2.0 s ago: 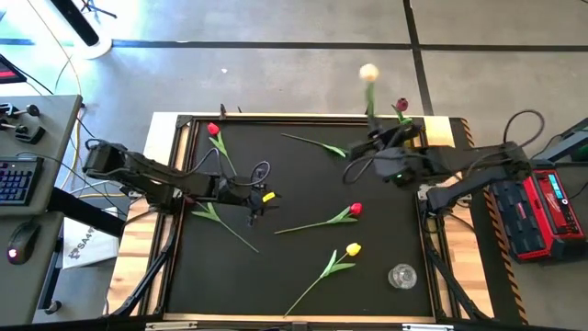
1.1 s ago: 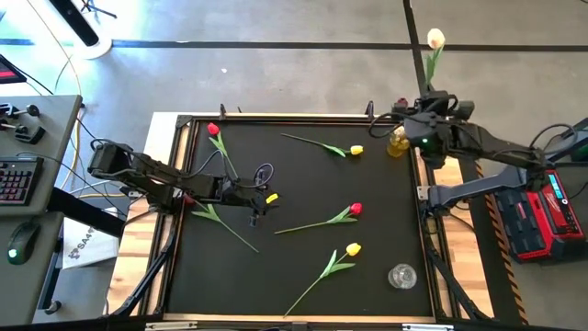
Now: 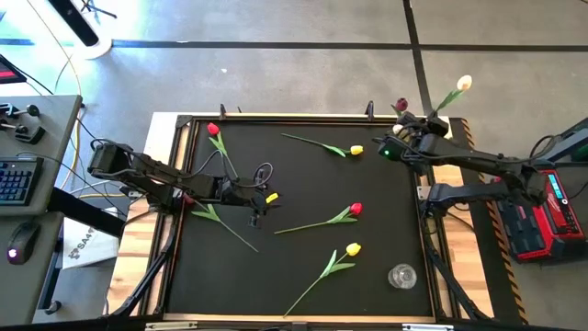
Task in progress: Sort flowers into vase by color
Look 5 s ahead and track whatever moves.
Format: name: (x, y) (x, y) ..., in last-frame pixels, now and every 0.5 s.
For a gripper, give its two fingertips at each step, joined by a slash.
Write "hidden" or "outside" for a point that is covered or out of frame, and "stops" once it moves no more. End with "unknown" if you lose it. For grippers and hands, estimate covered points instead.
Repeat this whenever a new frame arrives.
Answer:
white tulip: (442, 108) (442, 108) (436, 108) (422, 115) (415, 118) (418, 114) (420, 112) (419, 111) (406, 135) (385, 176) (368, 208)
white tulip: (398, 136) (398, 132) (395, 129) (389, 134) (385, 137) hidden (398, 149) (394, 158) (377, 172) (352, 186) (333, 197)
dark red tulip: (400, 123) (398, 121) (398, 118) (395, 121) (395, 124) (398, 121) (400, 116) (401, 115) (389, 134) (369, 167) (353, 193)
amber glass vase: hidden hidden hidden hidden hidden hidden (400, 143) (400, 143) (396, 147) (390, 154) (386, 159)
right gripper: (433, 114)/(436, 114) (433, 114)/(436, 114) (428, 114)/(432, 114) (420, 115)/(423, 115) (414, 117)/(418, 117) (413, 117)/(417, 117) (411, 121)/(424, 118) (409, 128)/(429, 122) (404, 141)/(422, 130) (398, 156)/(411, 139) (392, 168)/(400, 147)

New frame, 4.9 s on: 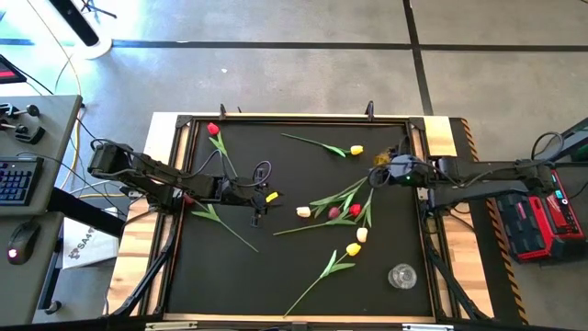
white tulip: (368, 208) (368, 208) (368, 208) (368, 208) (368, 208) (368, 208) (368, 208) (367, 207) (367, 206) (358, 200) (338, 174)
white tulip: (333, 197) (333, 197) (333, 197) (333, 197) (333, 197) (333, 197) (333, 197) (333, 197) (333, 197) (331, 197) (315, 184)
dark red tulip: (353, 193) (353, 193) (353, 193) (353, 193) (353, 193) (353, 193) (353, 193) (353, 193) (353, 192) (349, 189) (336, 168)
red tulip: (322, 221) (322, 221) (322, 221) (322, 221) (322, 221) (322, 221) (322, 221) (322, 221) (322, 221) (316, 221) (298, 209)
left gripper: (284, 195)/(282, 205) (285, 190)/(284, 200) (287, 186)/(286, 196) (294, 176)/(294, 186) (310, 150)/(310, 160) (317, 158)/(318, 168) (297, 155)/(297, 165) (293, 146)/(294, 155) stops
right gripper: (393, 168)/(401, 147) (386, 169)/(394, 148) (379, 169)/(387, 149) (367, 172)/(372, 151) (378, 171)/(388, 154) (379, 175)/(392, 160) (379, 175)/(392, 161) (379, 171)/(390, 163) (381, 169)/(388, 161) (377, 167)/(381, 159) (372, 156)/(374, 147)

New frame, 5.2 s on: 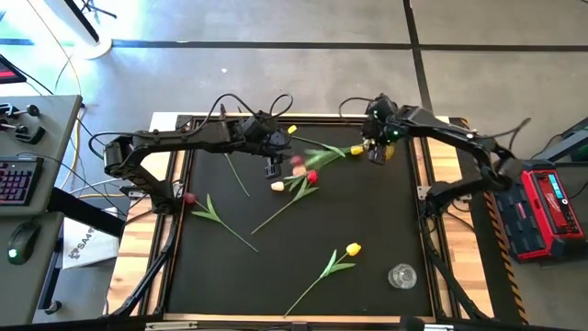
white tulip: (329, 159) (331, 136) (329, 114) (329, 87) (318, 93) (310, 95) (326, 95) (343, 95) (361, 97) (378, 101) (389, 105)
dark red tulip: (330, 155) (332, 134) (329, 112) (333, 85) (324, 94) (315, 96) (330, 97) (346, 98) (362, 100) (378, 104) (388, 108)
amber glass vase: (382, 150) (383, 149) (375, 138) (367, 127) (354, 128) (346, 133) (355, 131) (363, 128) (372, 130) (381, 136) (387, 140)
left gripper: (291, 147)/(292, 156) (291, 147)/(292, 156) (297, 143)/(298, 152) (313, 123)/(315, 133) (313, 109)/(315, 120) (326, 100)/(329, 111) (328, 101)/(331, 116) (331, 103)/(333, 121) (328, 107)/(331, 127) (323, 114)/(327, 133) (319, 118)/(323, 138)
right gripper: (369, 150)/(371, 141) (371, 145)/(373, 136) (366, 137)/(370, 126) (360, 125)/(365, 113) (349, 129)/(354, 115) (341, 133)/(345, 119) (349, 129)/(354, 116) (357, 125)/(362, 114) (366, 126)/(373, 117) (375, 131)/(385, 124) (381, 135)/(393, 129)

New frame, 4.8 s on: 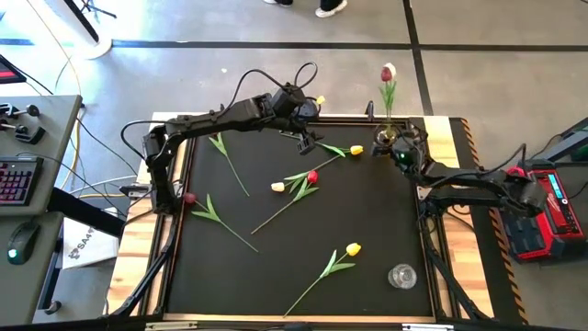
white tulip: (389, 103) (389, 108) (387, 111) stops
dark red tulip: (388, 106) (389, 112) (388, 115) stops
left gripper: (320, 118)/(324, 137) (317, 119)/(322, 139) (315, 125)/(319, 143) (312, 131)/(316, 149) (312, 133)/(316, 151) (312, 134)/(317, 151) (309, 133)/(314, 150) (296, 120)/(301, 139) (284, 108)/(288, 129) (265, 118)/(271, 138) (260, 121)/(266, 140)
right gripper: (380, 134)/(392, 128) (383, 137)/(395, 131) (383, 140)/(395, 133) (382, 142)/(394, 134) (383, 144)/(396, 135) (383, 148)/(398, 134) (377, 152)/(391, 137) (347, 165)/(354, 148) (317, 177)/(318, 160) (293, 188)/(293, 172) (294, 185)/(294, 177)

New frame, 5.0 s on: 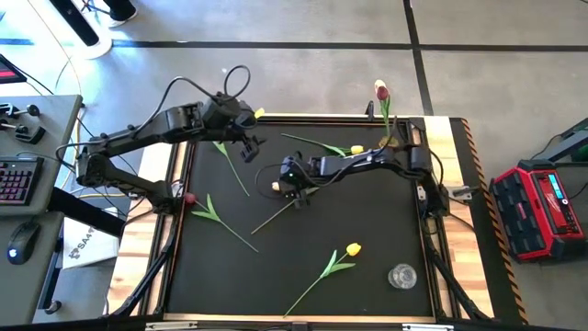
white tulip: (305, 175) (305, 175) (304, 176) (307, 172) (311, 165) (316, 157) (336, 143) (372, 123) (380, 118) (387, 113) (392, 109)
red tulip: (288, 200) (290, 206) (291, 211) stops
left gripper: (260, 121)/(266, 140) (260, 122)/(267, 140) (261, 122)/(267, 140) (264, 116)/(270, 135) (268, 106)/(275, 126) (273, 97)/(279, 118) (256, 93)/(264, 113) (258, 97)/(267, 117) (263, 97)/(272, 117) (267, 97)/(277, 117) (270, 98)/(279, 117)
right gripper: (294, 185)/(294, 177) (292, 179)/(293, 173) (291, 174)/(292, 170) (293, 166)/(294, 163) (298, 157)/(300, 153) (302, 147)/(305, 143) (326, 130)/(329, 127) (369, 110)/(374, 108) (378, 105)/(382, 102) (386, 99)/(391, 96) (394, 96)/(399, 93)

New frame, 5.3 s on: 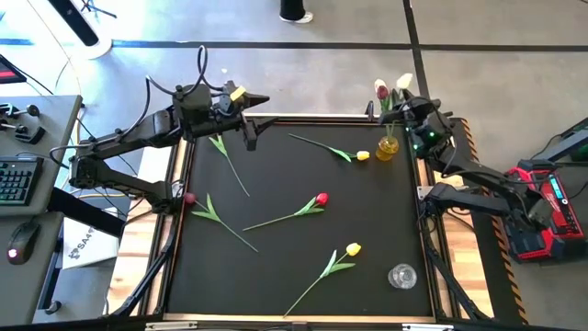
left gripper: (270, 98)/(279, 118) (270, 100)/(279, 120) (271, 104)/(280, 122) (272, 110)/(281, 129) (274, 116)/(281, 136) (291, 130)/(298, 148) (271, 146)/(277, 161) (246, 188)/(245, 200) (224, 212)/(217, 223) (218, 213)/(212, 222) (217, 213)/(213, 219)
right gripper: (399, 97)/(403, 94) (396, 104)/(401, 101) (398, 104)/(402, 102) (393, 108)/(400, 101) (388, 112)/(397, 100) (367, 130)/(375, 119) (356, 137)/(363, 129) (352, 143)/(358, 134) (351, 147)/(357, 138) (350, 151)/(356, 142) (350, 153)/(356, 144)

